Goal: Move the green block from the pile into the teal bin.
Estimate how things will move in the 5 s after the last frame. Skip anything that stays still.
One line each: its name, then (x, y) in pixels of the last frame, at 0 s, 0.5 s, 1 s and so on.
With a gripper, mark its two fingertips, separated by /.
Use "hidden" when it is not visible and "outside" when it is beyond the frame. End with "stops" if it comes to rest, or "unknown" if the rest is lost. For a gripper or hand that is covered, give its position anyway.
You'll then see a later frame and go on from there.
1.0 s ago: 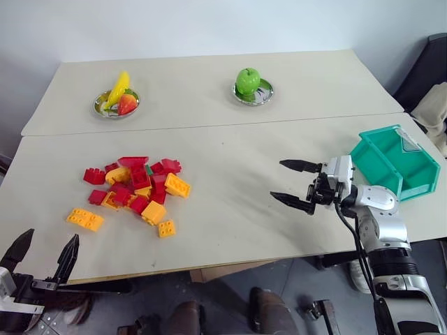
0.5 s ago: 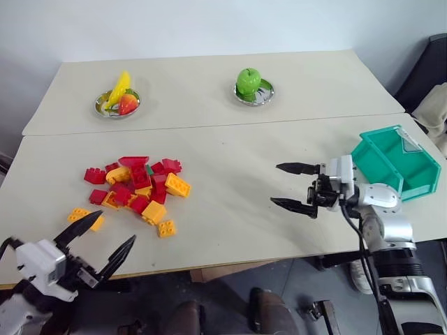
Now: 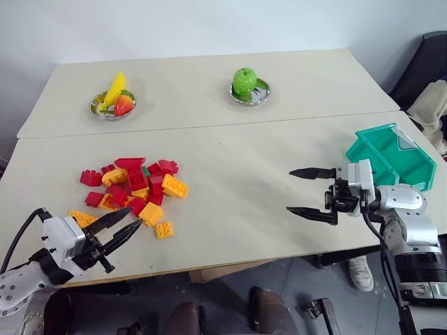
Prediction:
green block: (143, 172) (147, 170) (144, 163) (145, 162) (149, 161) (152, 160) (142, 164) (146, 161) (145, 161) (145, 161) (145, 157)
small red block: (137, 180) (142, 179) (151, 172) (148, 173) (149, 173) (151, 172) (142, 176) (145, 174) (145, 175) (144, 175) (145, 168)
small red block: (154, 170) (159, 167) (157, 158) (158, 156) (161, 154) (164, 153) (155, 156) (158, 154) stops
large red block: (130, 163) (135, 162) (117, 145) (114, 146) (114, 146) (117, 145) (107, 149) (110, 147) hidden hidden hidden
square red block: (136, 206) (140, 204) (141, 204) (143, 219) (145, 230) (148, 229) (140, 234) stops
square yellow block: (127, 203) hidden (129, 200) (125, 212) (123, 219) (126, 218) (117, 223) (120, 221) stops
small yellow block: (140, 193) (144, 192) (146, 190) (144, 199) (145, 205) (147, 204) (139, 209) (142, 207) stops
left gripper: (131, 208)/(142, 219) (168, 185)/(170, 187) (123, 151)/(126, 154) (85, 181)/(94, 184) (38, 214)/(61, 218) (96, 169)/(121, 184) (137, 140)/(151, 153) (143, 156)/(152, 165) (141, 149)/(156, 167) (140, 151)/(154, 167) (145, 151)/(156, 163)
right gripper: (289, 173)/(286, 208) (281, 164)/(276, 200) (277, 157)/(270, 193) (274, 159)/(266, 195) (269, 161)/(263, 196) (268, 157)/(261, 191) (270, 158)/(259, 191) (270, 159)/(258, 193) (270, 158)/(258, 191) stops

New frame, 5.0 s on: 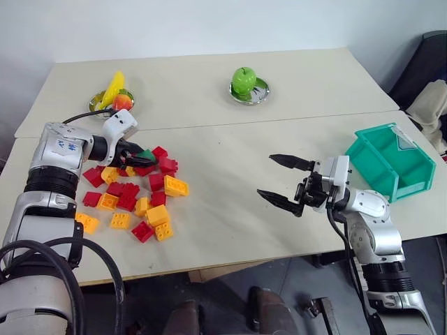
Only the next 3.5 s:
green block: (145, 157) (178, 130) (240, 173) (261, 179) (263, 180) (259, 179) (256, 179) (296, 151)
small red block: (145, 168) (172, 144) (233, 183) (251, 191) (253, 192) (249, 192) stops
small red block: (159, 153) (169, 146) hidden hidden (177, 144) (172, 145) stops
large red block: hidden (115, 146) (125, 141) (122, 143) (119, 144) (113, 145) stops
square red block: (142, 232) (146, 230) (154, 225) (153, 226) (150, 227) (145, 230) stops
square yellow block: (120, 221) (124, 218) hidden hidden (128, 216) (124, 218) (120, 220) hidden
curved yellow block: (111, 173) (115, 169) (126, 164) (123, 165) (121, 166) (115, 169) (111, 170) (115, 169)
left gripper: (145, 151)/(156, 163) (177, 120)/(180, 137) (242, 164)/(242, 180) (251, 148)/(253, 176) (178, 170)/(189, 202) (141, 192)/(158, 225) (140, 191)/(157, 226) (169, 172)/(186, 208)
right gripper: (269, 156)/(257, 190) (289, 162)/(275, 195) (313, 169)/(294, 199) (322, 181)/(303, 206) (302, 165)/(291, 192) (266, 165)/(263, 191) (256, 172)/(256, 190) (299, 147)/(292, 160)

